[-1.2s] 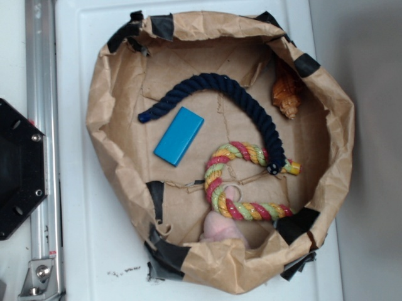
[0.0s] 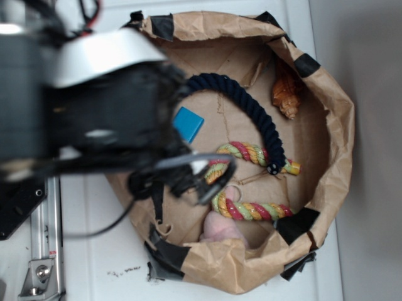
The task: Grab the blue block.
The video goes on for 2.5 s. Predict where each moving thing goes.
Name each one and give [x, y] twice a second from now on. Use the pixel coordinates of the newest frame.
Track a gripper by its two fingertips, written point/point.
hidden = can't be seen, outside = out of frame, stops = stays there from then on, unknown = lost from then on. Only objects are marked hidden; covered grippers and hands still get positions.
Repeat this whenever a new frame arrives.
multicolored twisted rope: [244, 183] [246, 181] [249, 179] [250, 178] [250, 176] [251, 174]
black robot gripper: [170, 97]/[176, 172] [164, 106]/[179, 176] [158, 114]/[182, 179] [156, 113]/[182, 177] [157, 105]/[179, 170] [158, 99]/[177, 164]

